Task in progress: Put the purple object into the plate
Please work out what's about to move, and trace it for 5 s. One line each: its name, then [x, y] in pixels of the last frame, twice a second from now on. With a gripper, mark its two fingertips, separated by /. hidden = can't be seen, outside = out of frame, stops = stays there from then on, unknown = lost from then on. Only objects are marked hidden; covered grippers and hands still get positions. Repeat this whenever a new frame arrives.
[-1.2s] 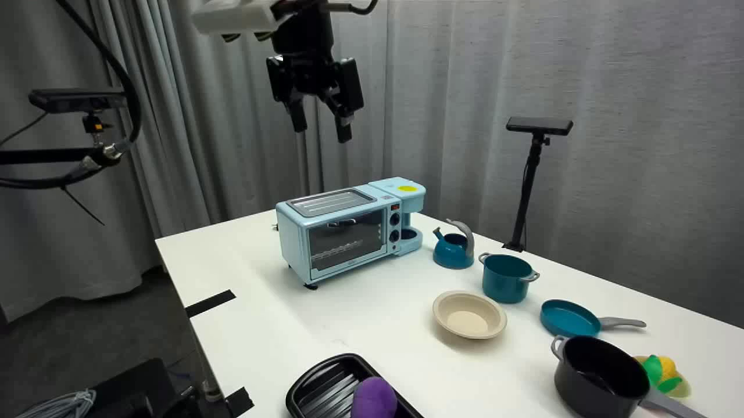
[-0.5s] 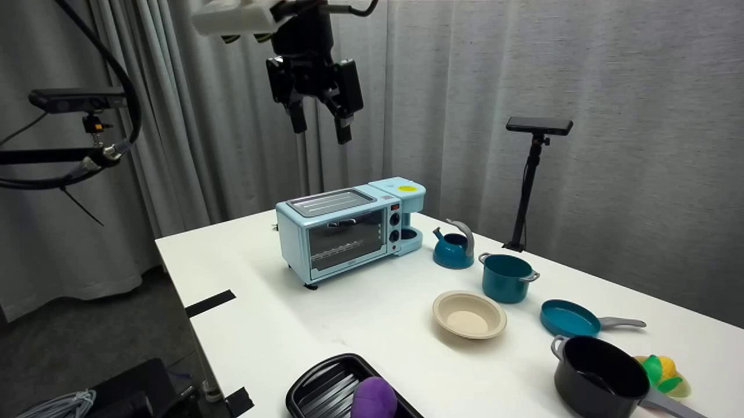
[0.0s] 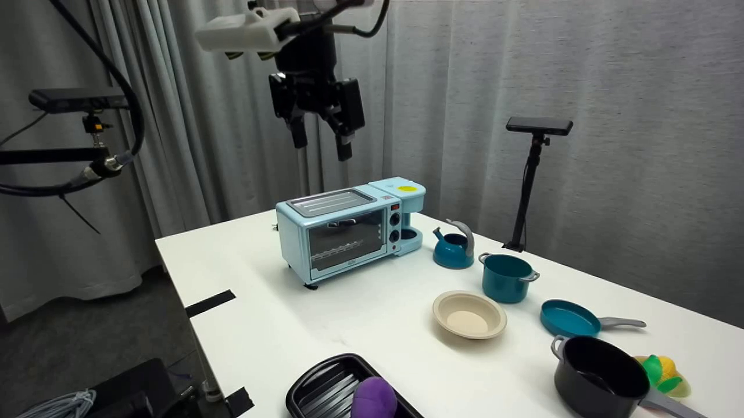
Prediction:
purple plush toy: [374, 401] [374, 401] [374, 401] [374, 401] [374, 401] [374, 401] hidden hidden [424, 339] [445, 328] [469, 315]
gripper: [346, 159]/[305, 148] [350, 253]/[307, 231] [369, 337]/[323, 309] [377, 379]/[329, 350] [376, 383]/[330, 353] [381, 411]/[335, 380] outside/[345, 399] [391, 415]/[371, 405] [418, 361]/[406, 356] [478, 301]/[466, 296] [479, 317]/[469, 311]

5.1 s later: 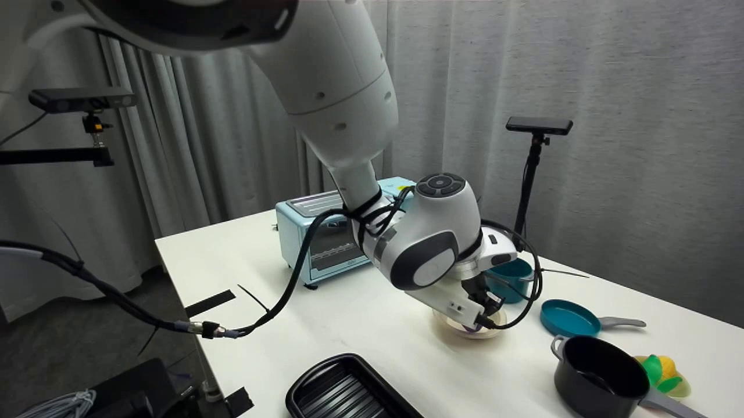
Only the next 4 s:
gripper: [480, 316]/[470, 311] [496, 314]/[479, 306] [500, 310]/[466, 291] [506, 279]/[470, 262] [511, 264]/[474, 246] stops

